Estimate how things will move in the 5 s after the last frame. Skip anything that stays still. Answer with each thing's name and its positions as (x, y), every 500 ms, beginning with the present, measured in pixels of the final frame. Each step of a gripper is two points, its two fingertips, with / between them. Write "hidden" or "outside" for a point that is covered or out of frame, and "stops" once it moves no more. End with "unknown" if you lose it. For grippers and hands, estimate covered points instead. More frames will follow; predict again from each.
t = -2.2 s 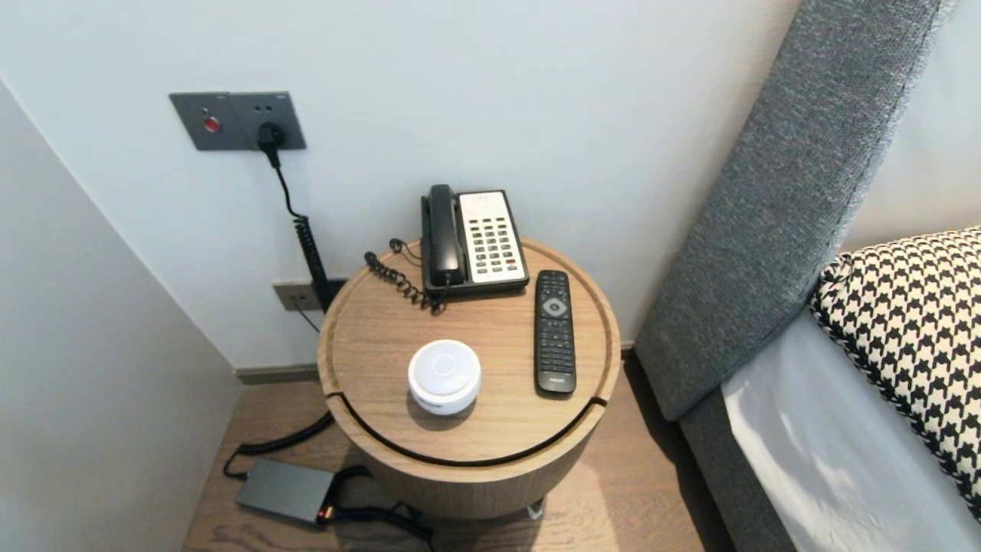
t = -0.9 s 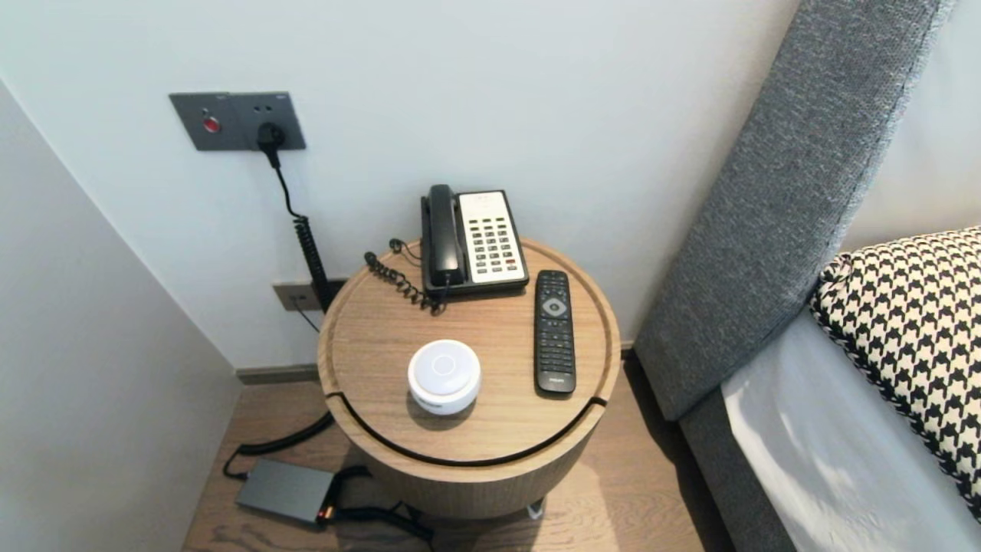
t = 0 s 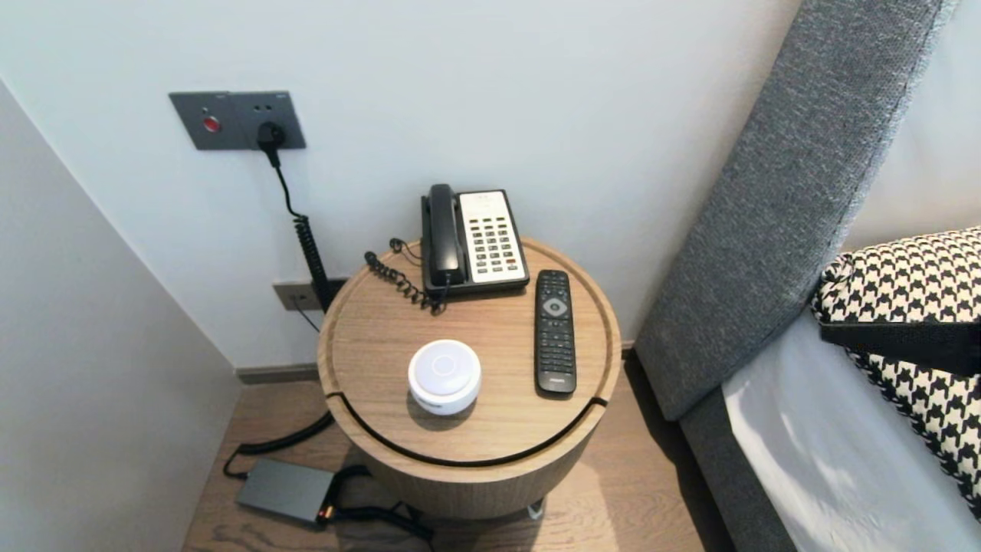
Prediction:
curved wooden drawer: (464, 448) (464, 448) (464, 448) (464, 448) (464, 448) (464, 448) (464, 452) (463, 478) (463, 497) (463, 509) (463, 520)
robot's right gripper: (814, 321)/(817, 321) (670, 358)/(672, 358) (602, 401)/(604, 400) (589, 418)/(591, 417) (583, 418)/(585, 417) (578, 415)/(580, 415) (579, 424)/(581, 423) (592, 448)/(594, 447) (594, 486)/(596, 485) (588, 523)/(590, 521) outside

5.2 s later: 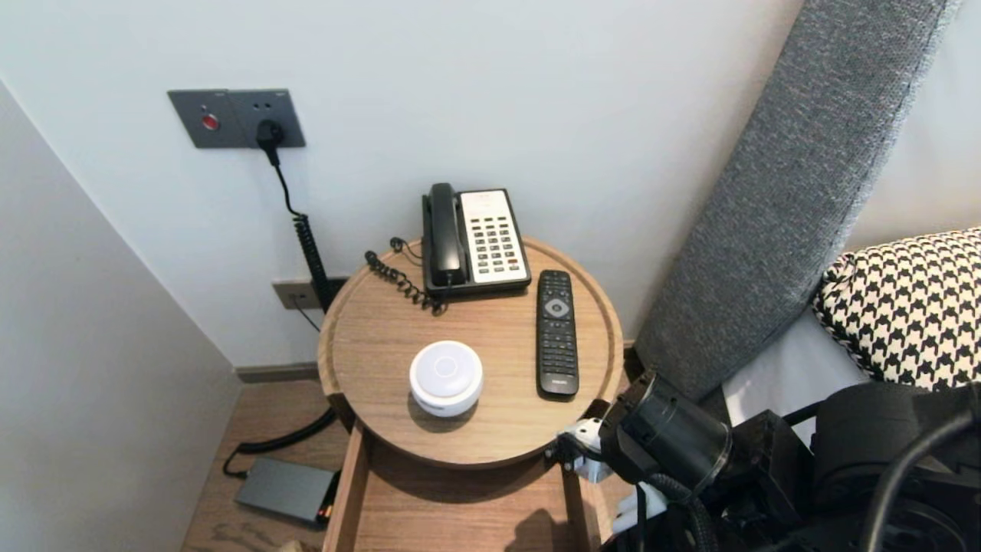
robot's right gripper: outside outside outside (567, 519)/(569, 517) (571, 361)/(574, 360) (566, 293)/(569, 292) (476, 310)/(514, 298) (393, 361)/(460, 319) (402, 380)/(471, 326) stops

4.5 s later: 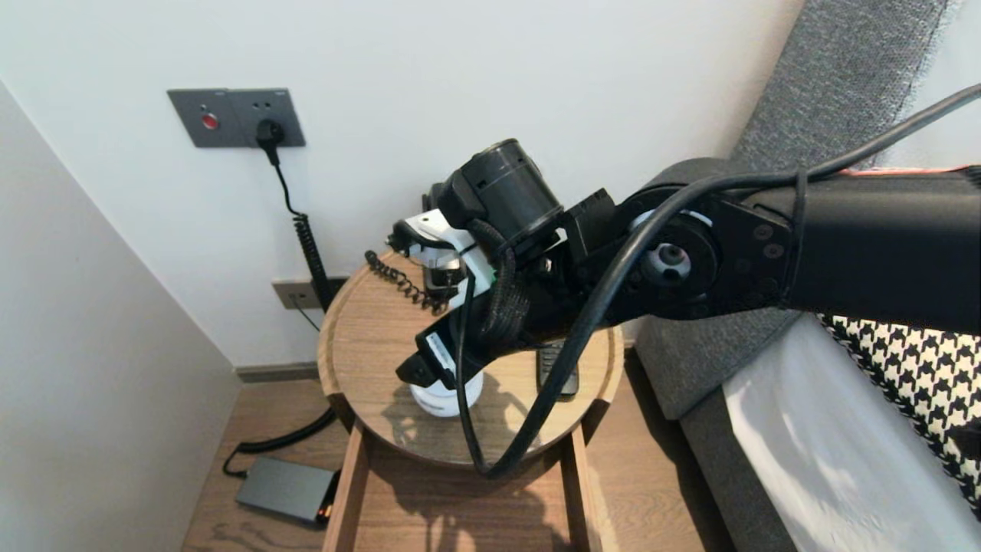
round white speaker: (444, 377) (444, 377) (444, 377) (444, 377) (444, 377) (444, 377) (444, 377) (444, 377) (444, 377) (444, 377) (454, 357)
robot's right gripper: (399, 374)/(469, 319) (403, 378)/(471, 324) (408, 377)/(475, 326) (403, 381)/(471, 328) (399, 389)/(467, 334) (405, 396)/(471, 340) (405, 405)/(471, 347) (405, 409)/(471, 350) (407, 410)/(472, 352) (415, 406)/(466, 359) (418, 384)/(473, 338)

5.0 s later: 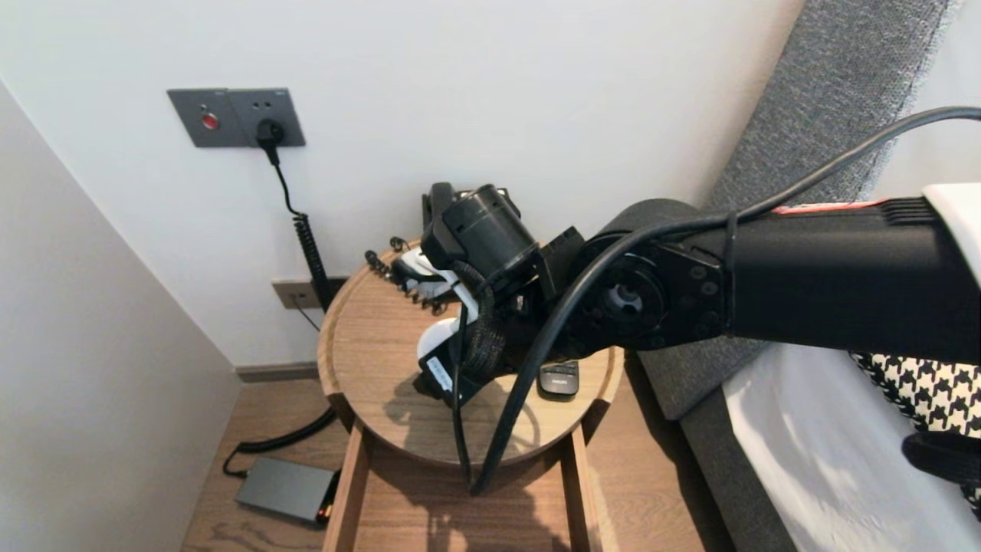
round white speaker: (454, 357) (464, 400) (458, 466) (443, 519) (429, 546) (423, 547) (418, 548) stops
robot's right gripper: (418, 384)/(473, 338) (424, 439)/(483, 373) (423, 522)/(482, 429) outside/(455, 479) outside/(454, 503) outside/(436, 517) outside/(430, 514) outside/(430, 510) outside/(430, 511) outside/(434, 507) outside/(436, 498)

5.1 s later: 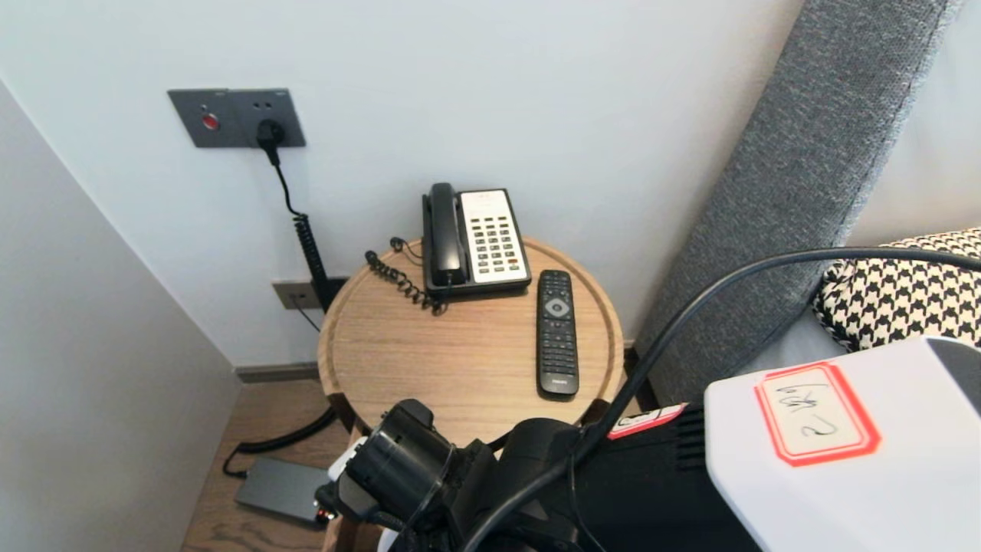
robot's right gripper: outside/(437, 496) outside/(450, 484) (415, 522)/(480, 432) (537, 338)/(540, 336) (574, 289)/(577, 288) (546, 300)/(590, 294) (525, 309)/(588, 301) (518, 308)/(586, 304) (524, 304)/(596, 306) (520, 296)/(593, 304) (517, 301)/(589, 309)

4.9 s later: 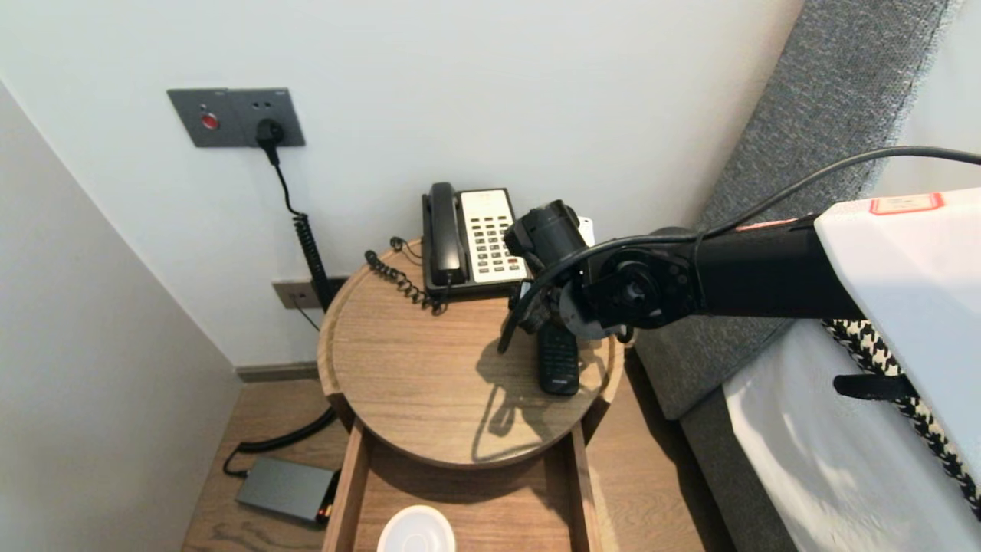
black remote control: (556, 333) (556, 333) (554, 335) (560, 328) (579, 349) (604, 385) (628, 421) (627, 464) (616, 510) (604, 550) (578, 550)
robot's right gripper: (517, 300)/(589, 307) (517, 302)/(588, 309) (534, 308)/(569, 310) (535, 305)/(570, 306) (543, 277)/(580, 280) (536, 285)/(573, 289) (544, 361)/(583, 363) (578, 472)/(616, 458) (569, 535)/(608, 510) outside/(595, 537) outside/(574, 538)

